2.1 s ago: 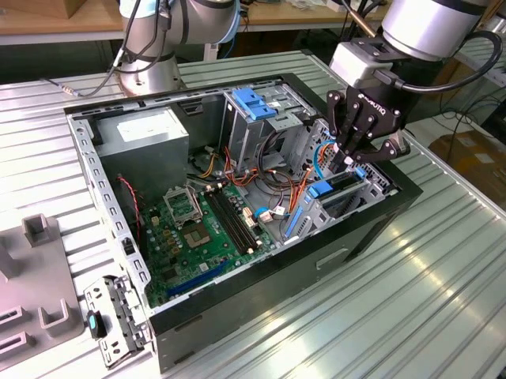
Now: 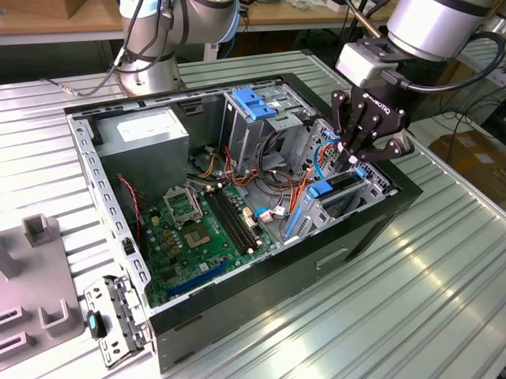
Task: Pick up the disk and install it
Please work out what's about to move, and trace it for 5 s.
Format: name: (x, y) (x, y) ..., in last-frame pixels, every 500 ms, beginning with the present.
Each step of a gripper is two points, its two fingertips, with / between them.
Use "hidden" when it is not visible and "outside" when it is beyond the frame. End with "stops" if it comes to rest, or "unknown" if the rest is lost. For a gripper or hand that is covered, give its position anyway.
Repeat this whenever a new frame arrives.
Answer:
gripper: (343, 166)/(343, 166) (349, 163)/(350, 164) (351, 163)/(351, 163) (352, 161)/(352, 161) (356, 159)/(356, 159) (362, 155)/(363, 155) (366, 151)/(367, 151) (366, 147)/(367, 148) stops

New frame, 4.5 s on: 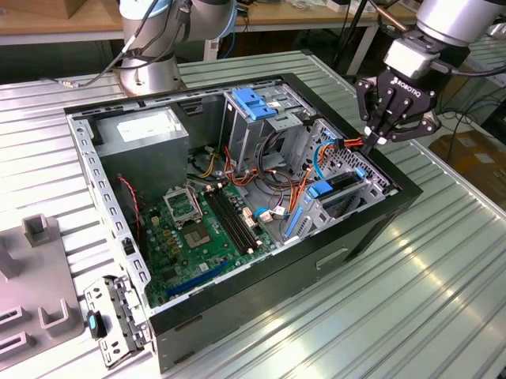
gripper: (368, 147)/(369, 148) (370, 146)/(370, 146) (370, 146)/(370, 146) (371, 144)/(371, 145) (371, 142)/(371, 142) (371, 141)/(371, 141) (368, 139)/(372, 141) (363, 134)/(373, 140) (361, 131)/(373, 138) stops

